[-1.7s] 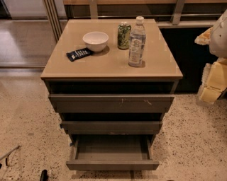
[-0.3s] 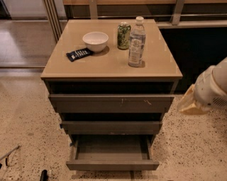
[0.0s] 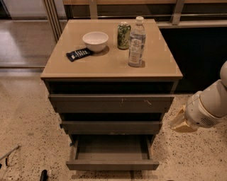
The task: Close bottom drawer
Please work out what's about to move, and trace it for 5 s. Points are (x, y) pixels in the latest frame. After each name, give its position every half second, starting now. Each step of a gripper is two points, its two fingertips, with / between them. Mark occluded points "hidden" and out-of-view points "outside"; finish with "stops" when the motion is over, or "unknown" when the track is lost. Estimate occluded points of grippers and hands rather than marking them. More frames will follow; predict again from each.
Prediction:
robot gripper with yellow fingers: (172, 129)/(171, 125) (173, 134)/(171, 130) (169, 146)/(168, 142) (164, 162)/(162, 159) (161, 169)/(160, 166) (158, 173)/(157, 170) (153, 177)/(151, 174) (149, 180)/(148, 179) (146, 180)/(145, 179) (141, 180)/(140, 177) (138, 179)/(137, 176)

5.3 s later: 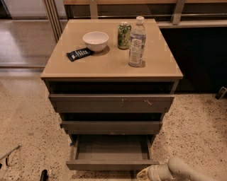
gray drawer: (112, 151) (112, 151) (112, 151) (112, 150) (112, 149) (113, 147) (113, 143) (113, 139) (113, 136) stops
robot gripper with yellow fingers: (138, 178)/(137, 176) (137, 176)/(136, 173) (135, 174)/(135, 171) (134, 171)/(133, 169) (132, 168)/(132, 165) (130, 164)/(130, 162) (129, 160)/(129, 158) (128, 154)/(128, 152) (128, 151)/(128, 148) (128, 150)/(128, 148) (128, 155)/(128, 153)

